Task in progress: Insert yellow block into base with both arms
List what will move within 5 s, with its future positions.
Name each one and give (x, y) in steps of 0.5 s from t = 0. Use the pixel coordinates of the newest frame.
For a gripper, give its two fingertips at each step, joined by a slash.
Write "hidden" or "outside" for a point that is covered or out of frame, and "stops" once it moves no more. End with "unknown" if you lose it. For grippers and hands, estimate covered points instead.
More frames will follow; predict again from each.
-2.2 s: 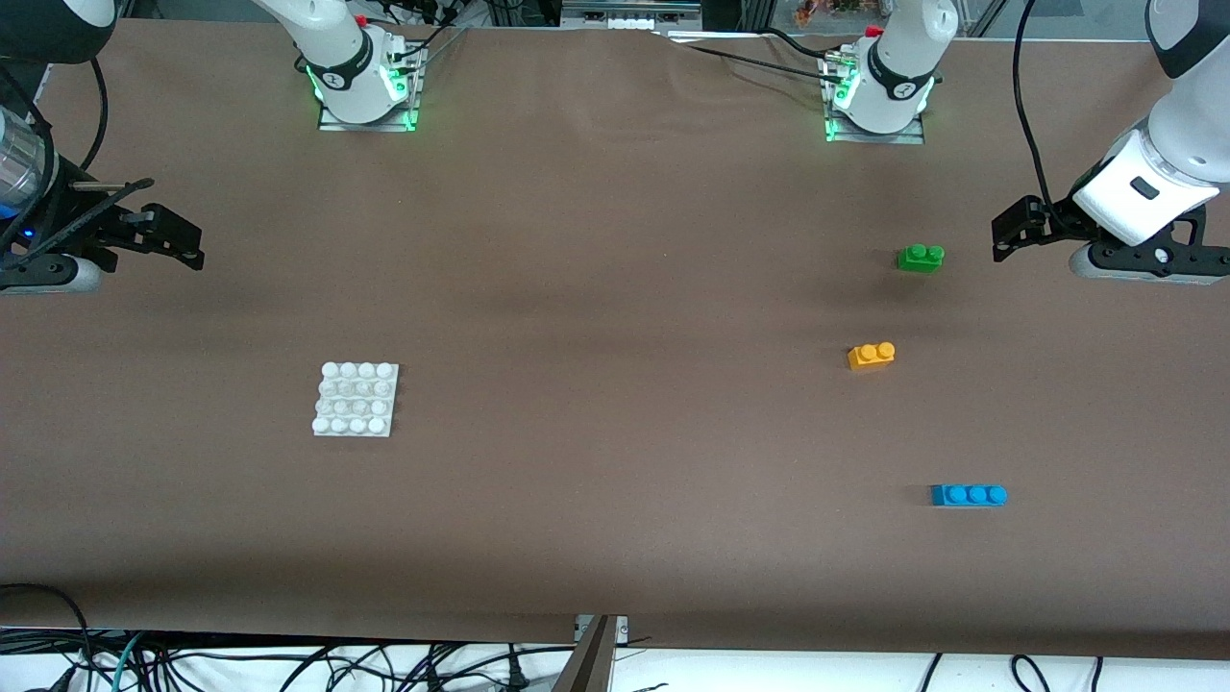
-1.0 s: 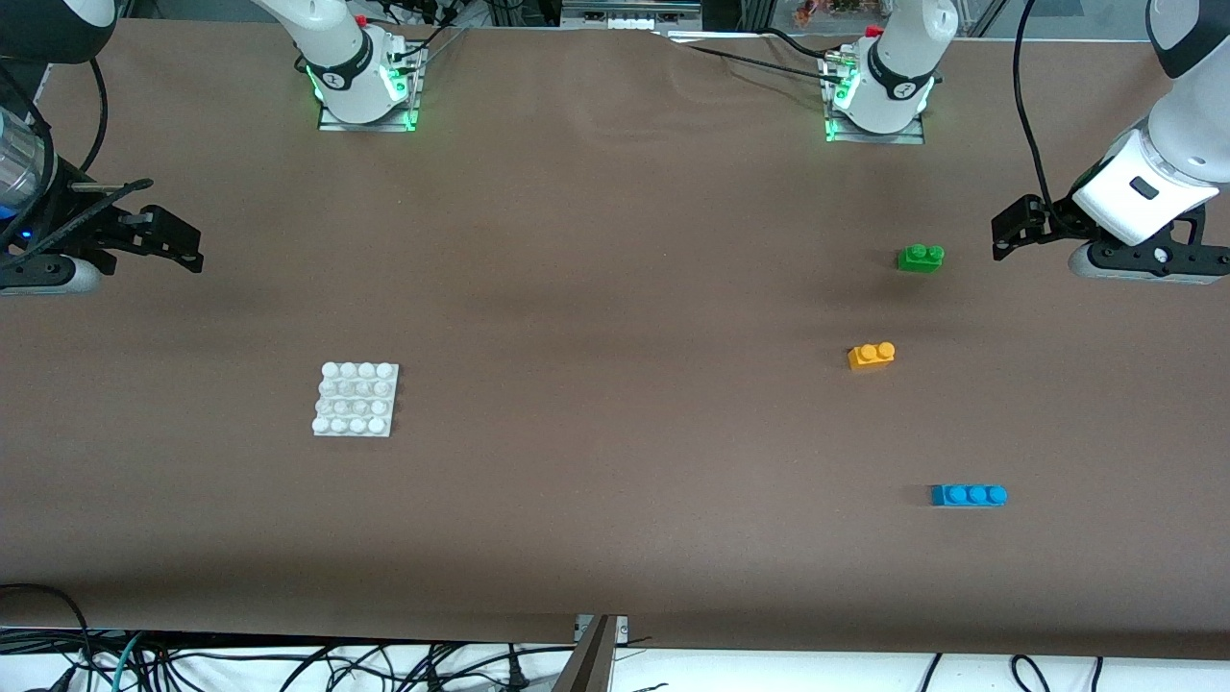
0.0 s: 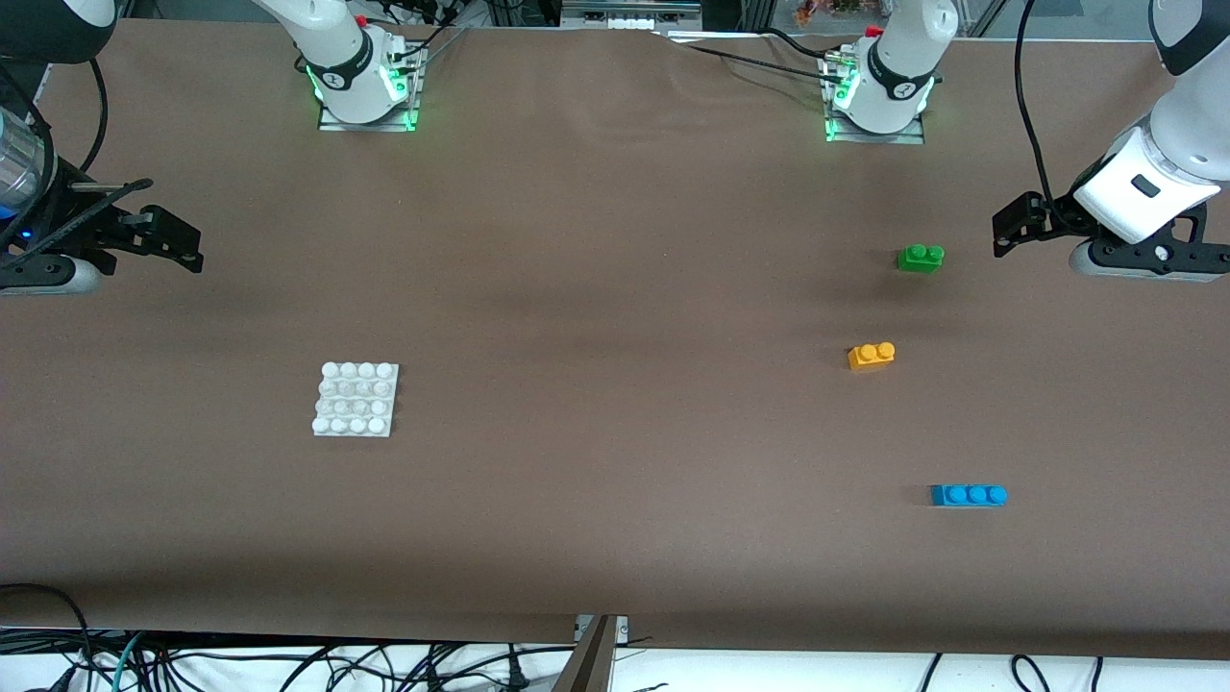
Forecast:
robot's right gripper: (116, 267)/(195, 265) (116, 267)/(195, 265) (116, 267)/(195, 265) (116, 267)/(195, 265) (126, 273)/(203, 271) (182, 301)/(252, 298) (229, 345)/(292, 342) (260, 371)/(312, 374) (283, 387)/(332, 390) (293, 394)/(340, 399) (300, 396)/(346, 401)

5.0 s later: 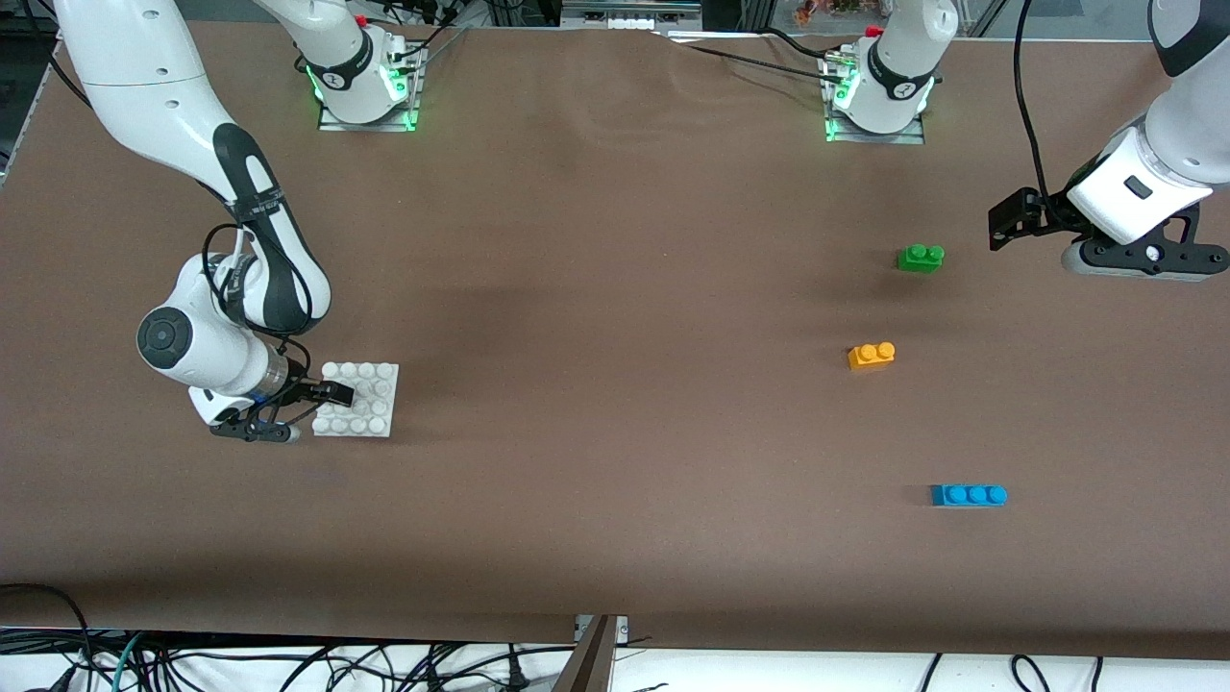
white studded base plate: (356, 398) (356, 398) (356, 398) (380, 399) (407, 398) (447, 397) (503, 393) (561, 389) (602, 371) (636, 349) (653, 333)
robot's right gripper: (300, 396)/(346, 401) (307, 396)/(350, 402) (315, 398)/(356, 405) (342, 401)/(380, 405) (367, 400)/(406, 402) (410, 396)/(450, 400) (461, 390)/(500, 398) (525, 384)/(563, 395) (569, 364)/(608, 373) (599, 343)/(638, 348) (615, 329)/(655, 333)

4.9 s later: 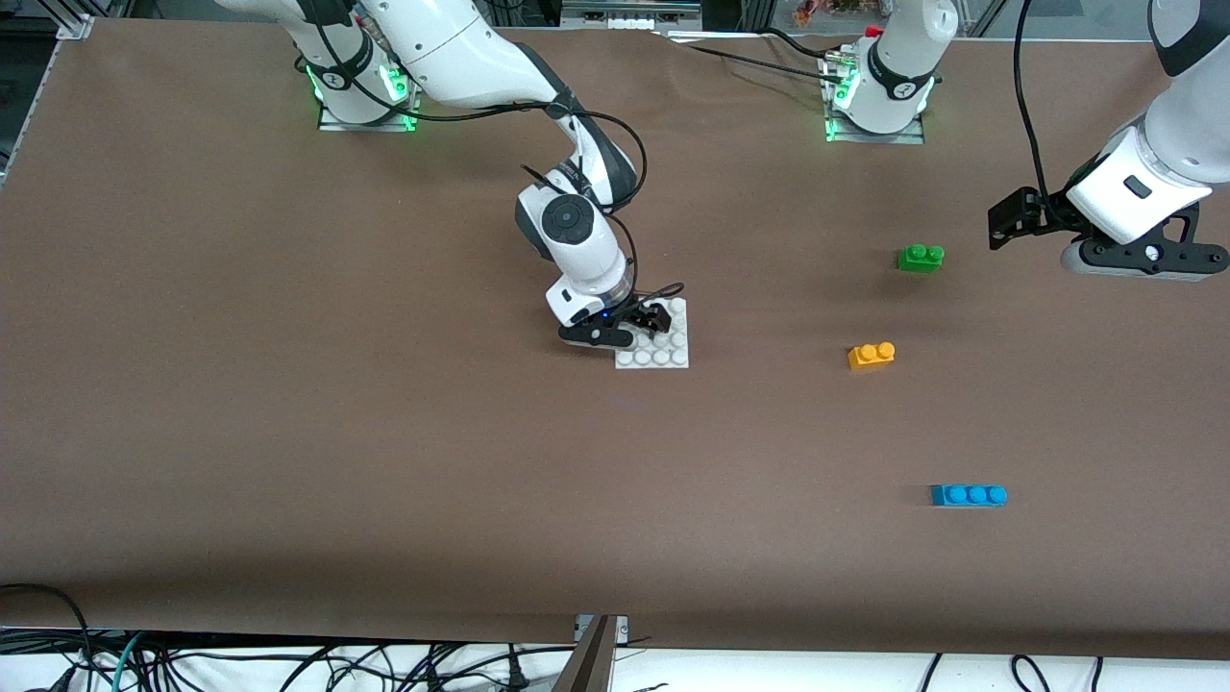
robot's left gripper: (994, 243)/(1069, 248) (994, 243)/(1069, 248) (994, 243)/(1070, 248) (991, 244)/(1066, 250) (943, 279)/(1011, 287) (906, 348)/(966, 354) (875, 365)/(929, 370) (862, 360)/(913, 361) (851, 353)/(902, 351) (853, 352)/(895, 350) (854, 351)/(887, 351)
robot's right gripper: (613, 330)/(653, 335) (616, 338)/(663, 343) (539, 357)/(592, 362) (338, 330)/(401, 327) (178, 265)/(245, 265) (146, 258)/(219, 258) (129, 257)/(202, 259) (121, 256)/(196, 258) stops

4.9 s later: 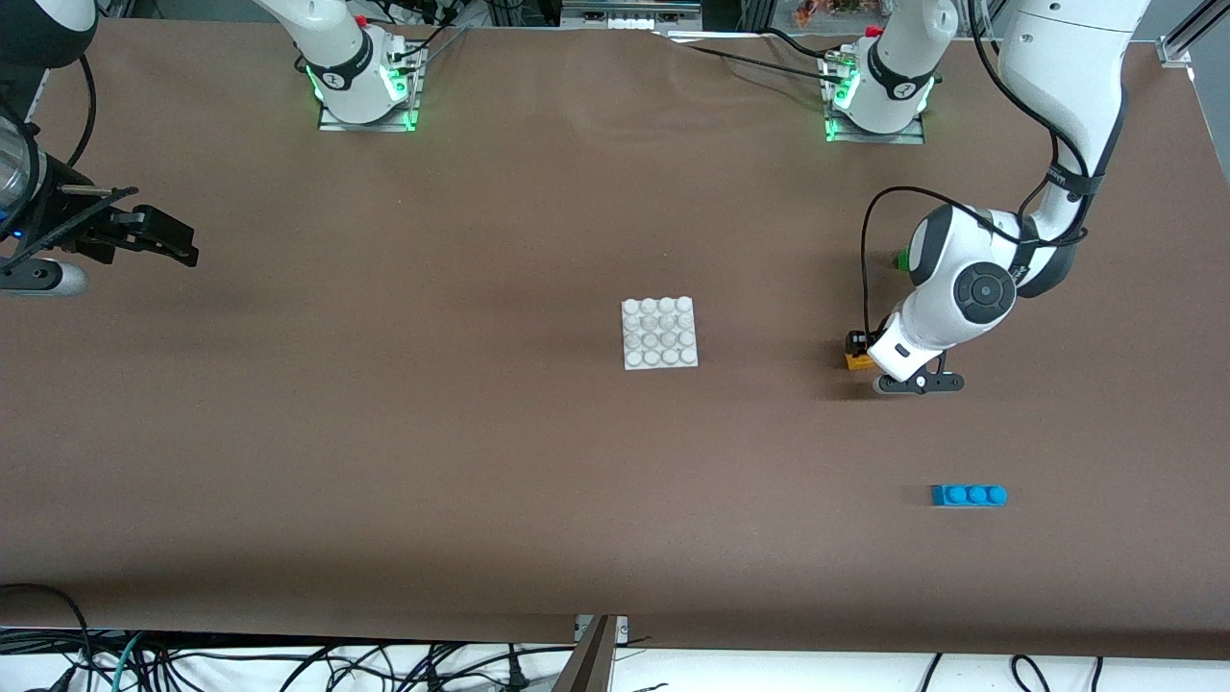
yellow block: (869, 356) (871, 356) hidden hidden hidden hidden hidden hidden hidden hidden (659, 317)
robot's left gripper: (855, 352)/(888, 351) (860, 351)/(894, 350) (845, 355)/(883, 357) (721, 330)/(759, 337) (646, 311)/(680, 313) (639, 318)/(672, 320) (638, 315)/(671, 317) (643, 313)/(676, 314) (643, 313)/(676, 314) (639, 312)/(682, 313) (646, 322)/(699, 321)

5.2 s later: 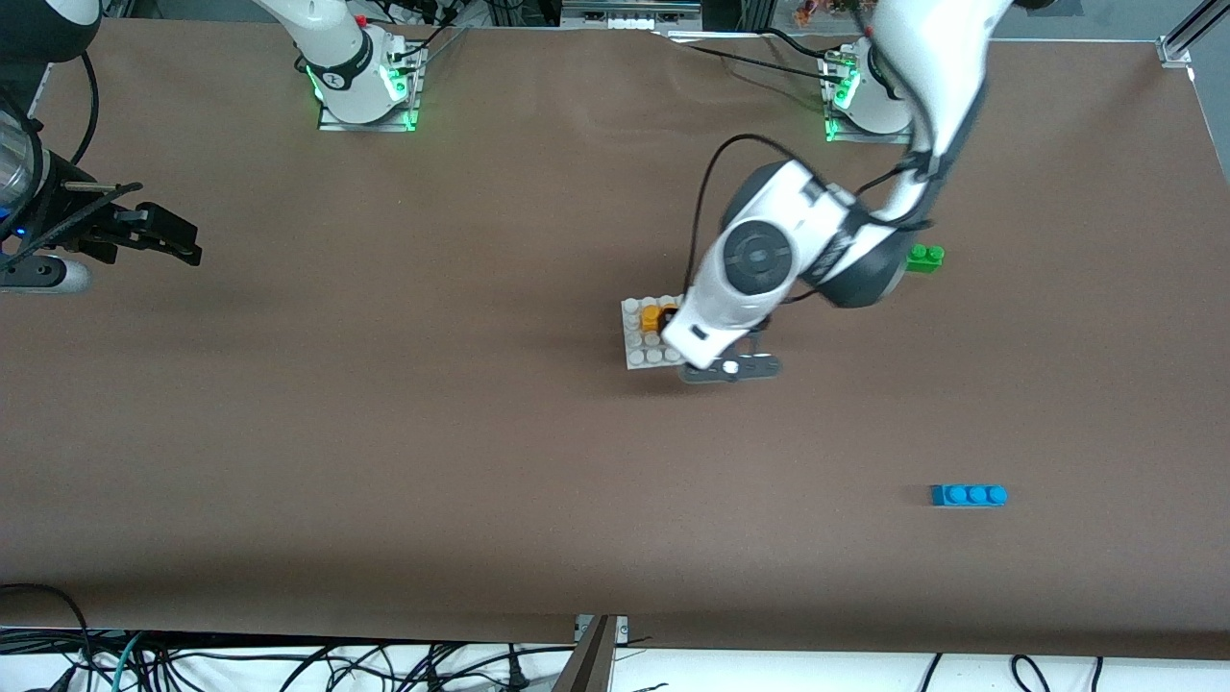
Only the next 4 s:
robot's left gripper: (676, 331)/(733, 327) (838, 359)/(902, 341) (960, 336)/(1035, 336) (977, 284)/(1050, 288) (974, 268)/(1046, 272) (971, 265)/(1043, 269) (984, 265)/(1057, 269) (988, 264)/(1061, 269) unknown

